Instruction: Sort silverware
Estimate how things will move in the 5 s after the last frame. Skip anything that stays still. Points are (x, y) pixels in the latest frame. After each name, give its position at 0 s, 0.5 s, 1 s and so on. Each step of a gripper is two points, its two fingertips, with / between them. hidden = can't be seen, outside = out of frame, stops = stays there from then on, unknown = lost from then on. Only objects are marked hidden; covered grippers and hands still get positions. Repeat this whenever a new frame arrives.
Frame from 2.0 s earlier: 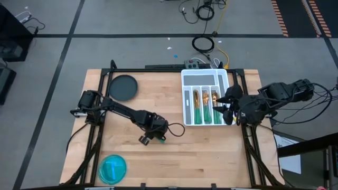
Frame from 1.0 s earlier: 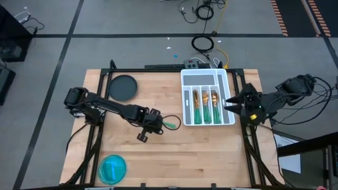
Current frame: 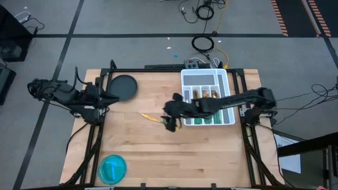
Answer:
robot's right gripper: (163, 116)/(165, 108) (159, 123)/(161, 117) (160, 124)/(162, 119) (162, 122)/(163, 120) (163, 120)/(163, 120) (161, 116)/(161, 116) (161, 118)/(162, 113) (158, 117)/(159, 112) (163, 122)/(165, 117) (167, 124)/(167, 122) (165, 121)/(165, 121)

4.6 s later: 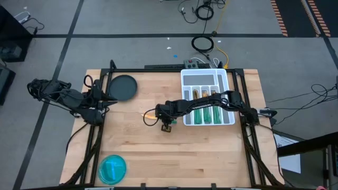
gold knife with green handle: (159, 119) (160, 117) (161, 115) (174, 96) (192, 78) (205, 74) (203, 90) (196, 99) (196, 103) stops
robot's right gripper: (167, 123)/(167, 123) (163, 121)/(163, 121) (165, 116)/(165, 116) (171, 103)/(171, 103) (198, 77)/(198, 77) (211, 79)/(211, 79) (203, 95)/(203, 95) (197, 103)/(197, 103) (196, 107)/(196, 107) (197, 110)/(197, 110) (196, 110)/(198, 110)

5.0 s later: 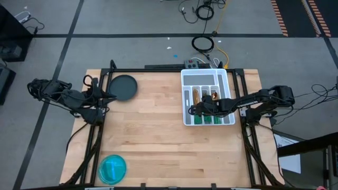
robot's left gripper: (118, 97)/(118, 99) (118, 97)/(118, 99) (119, 92)/(119, 95) (105, 86)/(105, 88) (114, 99)/(114, 100) (123, 116)/(122, 118) (130, 123)/(129, 125) stops
robot's right gripper: (196, 110)/(198, 110) (188, 108)/(190, 107) (228, 99)/(226, 95) (248, 97)/(246, 93) (226, 113)/(224, 110) (225, 125)/(222, 122) (222, 126)/(220, 123) stops

